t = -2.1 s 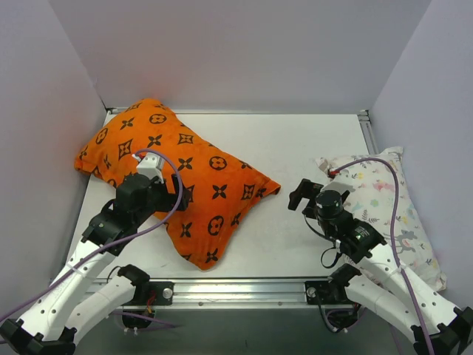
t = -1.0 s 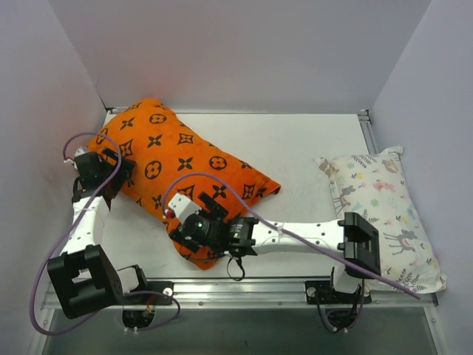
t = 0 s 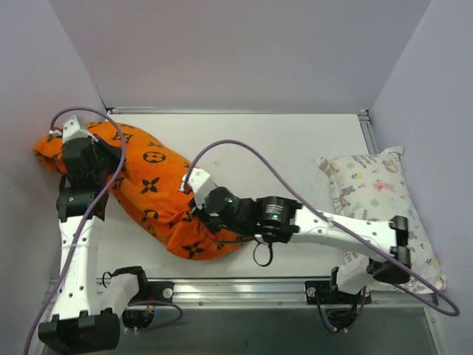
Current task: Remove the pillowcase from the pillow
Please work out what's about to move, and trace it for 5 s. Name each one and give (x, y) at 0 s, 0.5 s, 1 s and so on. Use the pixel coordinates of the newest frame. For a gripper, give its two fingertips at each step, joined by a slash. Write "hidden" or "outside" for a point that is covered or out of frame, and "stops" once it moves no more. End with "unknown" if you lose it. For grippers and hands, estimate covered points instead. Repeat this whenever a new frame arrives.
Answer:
orange patterned pillowcase: (152, 188) (174, 186) (197, 189) (201, 184) (206, 171) (211, 163) (215, 163) (219, 163) (236, 162) stops
robot's left gripper: (120, 148)/(120, 148) (187, 144)/(187, 144) (197, 139)/(208, 136) (199, 131)/(220, 127) (197, 119)/(218, 115) (149, 127)/(170, 117) (131, 158)/(149, 145) (169, 174)/(177, 168) (176, 182)/(190, 172) (162, 191)/(178, 180) (164, 197)/(179, 185)
robot's right gripper: (197, 214)/(199, 211) (259, 184)/(261, 185) (263, 156)/(284, 162) (256, 161)/(284, 161) (222, 219)/(248, 212) (267, 190)/(272, 191) (282, 158)/(289, 161) (236, 169)/(261, 164) (203, 193)/(224, 175) (198, 195)/(219, 174) (193, 176)/(216, 159)

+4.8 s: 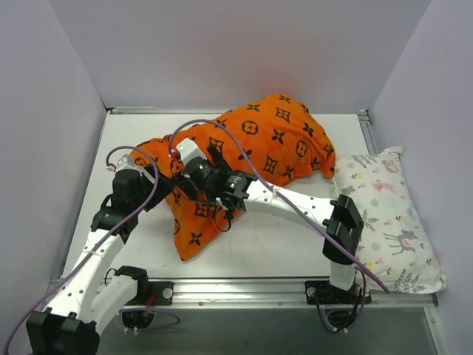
robot's left gripper: (159, 193)/(174, 181) (170, 196)/(183, 184) (182, 194)/(182, 194) (181, 195)/(181, 195) (172, 199)/(172, 199) (183, 182)/(200, 177) (216, 168)/(236, 165) (195, 173)/(195, 173) (169, 196)/(169, 196) (177, 199)/(177, 199) (177, 199)/(177, 199)
robot's right gripper: (192, 184)/(215, 165) (193, 178)/(216, 160) (189, 182)/(211, 164) (219, 164)/(225, 160) (254, 156)/(257, 156) (248, 162)/(251, 162) (246, 162)/(249, 162) (250, 158)/(253, 159) (251, 159)/(254, 159) (242, 162)/(262, 160) (201, 185)/(221, 171)

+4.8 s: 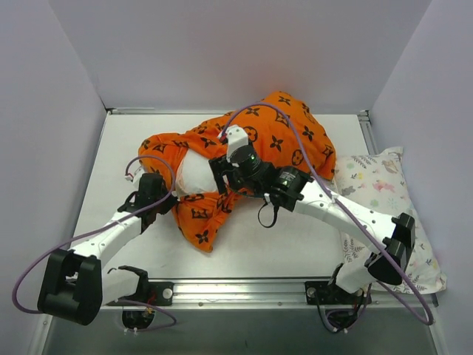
robot's left gripper: (177, 199)/(177, 199) (176, 200)/(176, 200) (178, 200)/(178, 200) (174, 185)/(183, 179) (179, 200)/(198, 185) (191, 203)/(199, 194) (199, 207)/(199, 207) (200, 216)/(200, 216) (206, 220)/(206, 220) (206, 224)/(206, 224) (205, 225)/(205, 225)
robot's right gripper: (217, 177)/(237, 166) (198, 188)/(221, 172) (206, 180)/(208, 178) (206, 175)/(209, 174) (206, 174)/(208, 174) (206, 174)/(209, 173) (208, 172)/(211, 172) (217, 163)/(219, 163) (219, 173)/(222, 172) (209, 190)/(229, 179) (205, 201)/(229, 187)

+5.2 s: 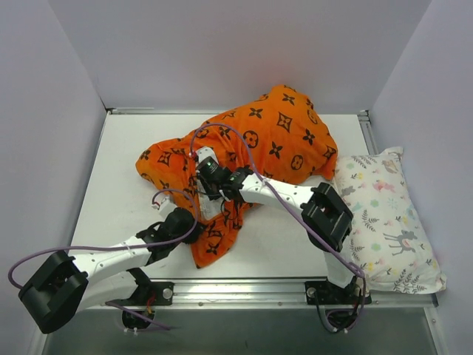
robot's left gripper: (205, 226)/(205, 226) (208, 219)/(208, 219) (207, 222)/(207, 222) (206, 223)/(206, 223) (205, 224)/(205, 224) (204, 223)/(204, 223) (199, 222)/(214, 215) (201, 229)/(218, 215) (208, 222)/(208, 222) stops
robot's right gripper: (209, 193)/(214, 190) (214, 175)/(218, 174) (220, 160)/(223, 160) (209, 187)/(220, 182) (205, 204)/(226, 193) (211, 200)/(214, 199) (211, 196)/(214, 196) (209, 196)/(212, 195) (209, 200)/(219, 198) (212, 203)/(229, 199) (212, 199)/(214, 198)

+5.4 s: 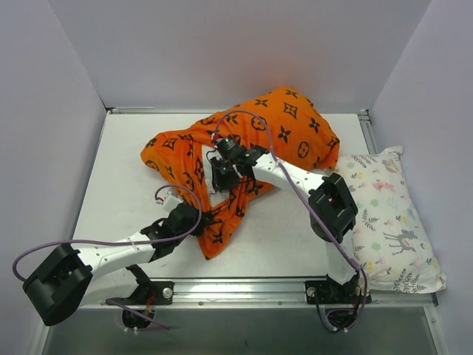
orange patterned pillowcase: (244, 156) (245, 155) (246, 155) (245, 158) (245, 161) (245, 163) (245, 163) (247, 162) (251, 160) (255, 158) (257, 160)
robot's left gripper: (212, 217)/(212, 217) (218, 215)/(218, 215) (216, 221)/(216, 221) (195, 211)/(195, 211) (216, 230)/(216, 230) (206, 226)/(208, 225) (187, 203)/(205, 193) (175, 186)/(175, 186) (165, 198)/(165, 198) (181, 181)/(183, 177) (149, 157)/(160, 141)
robot's right gripper: (213, 189)/(216, 189) (218, 183)/(221, 183) (228, 161)/(231, 162) (241, 190)/(243, 189) (208, 193)/(225, 186) (206, 202)/(227, 193) (218, 200)/(221, 199) (228, 195)/(231, 195) (251, 197)/(254, 197) (240, 201)/(242, 200) (231, 183)/(233, 183)

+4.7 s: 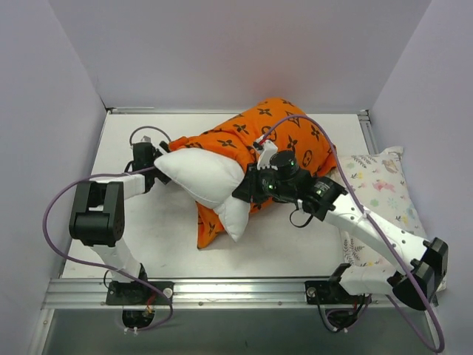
orange patterned pillowcase: (257, 157) (256, 159) (253, 154) (249, 154) (249, 154) (251, 152) (254, 150) (252, 153) (247, 164) (253, 165) (258, 166)
plain white pillow: (239, 168) (237, 161) (227, 155) (224, 160) (224, 160) (223, 158) (221, 156) (215, 168) (212, 177) (218, 183) (225, 188)
robot's left gripper: (177, 172)/(187, 158) (134, 145)/(146, 127) (142, 182)/(158, 167) (164, 205)/(180, 191) (184, 205)/(200, 195) (195, 191)/(195, 191) (178, 170)/(178, 170) (169, 201)/(169, 201) (168, 219)/(173, 212) (148, 203)/(162, 188) (153, 190)/(165, 172)
robot's right gripper: (233, 194)/(236, 193) (228, 180)/(230, 180) (183, 161)/(189, 161) (190, 163)/(210, 160) (214, 189)/(235, 184) (213, 197)/(232, 192) (242, 178)/(244, 178) (255, 177)/(264, 176) (193, 143)/(218, 131) (208, 154)/(211, 153) (219, 162)/(222, 162)

